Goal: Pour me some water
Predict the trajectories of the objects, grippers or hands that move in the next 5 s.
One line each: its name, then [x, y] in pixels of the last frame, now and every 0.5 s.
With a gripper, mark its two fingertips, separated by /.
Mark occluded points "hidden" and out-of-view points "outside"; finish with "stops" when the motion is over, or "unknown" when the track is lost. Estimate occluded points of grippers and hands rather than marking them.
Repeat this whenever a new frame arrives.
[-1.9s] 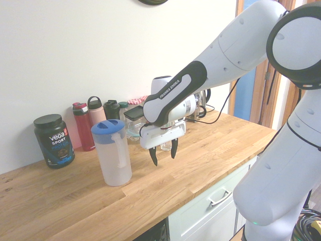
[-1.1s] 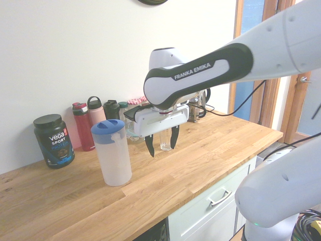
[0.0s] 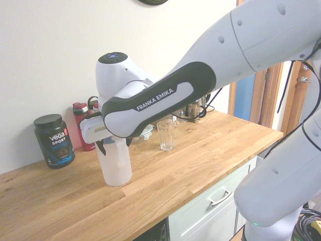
translucent pitcher with blue lid: [112, 153] [112, 153] [113, 151] [114, 151] [125, 145] [148, 135] [175, 125] [196, 116] [194, 111] [191, 111] [189, 111]
robot gripper with black fingers: [105, 155]/[128, 147] [108, 153]/[129, 146] [114, 152]/[127, 147] [119, 152]/[128, 147] [134, 141]/[141, 136] [159, 127]/[164, 123] [187, 114]/[190, 111] [208, 103]/[209, 101] [204, 100]/[205, 98] [200, 102]/[201, 100] [198, 103]/[199, 101]

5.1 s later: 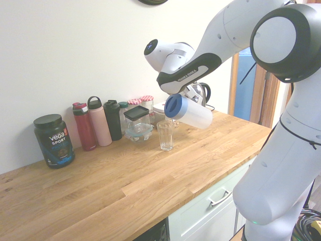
translucent pitcher with blue lid: [189, 110] [192, 110] [194, 111] [196, 105] [196, 106] [192, 117] [183, 126] [163, 136] [133, 145] [117, 151] [114, 154]
robot gripper with black fingers: [198, 103]/[199, 101] [203, 101]/[203, 99] [205, 101]/[206, 100] [205, 94]/[205, 93] [205, 95]/[206, 93] [204, 106]/[205, 103] [198, 117]/[198, 114] [179, 128]/[180, 123] [148, 139]/[150, 135] [130, 149]/[133, 145] [126, 154]/[129, 150]

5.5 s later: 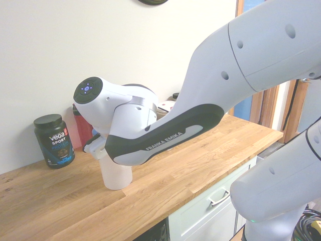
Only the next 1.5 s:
robot gripper with black fingers: [122, 159]/[126, 155] [125, 165]/[130, 156] [128, 171]/[134, 156] [130, 176]/[137, 157]

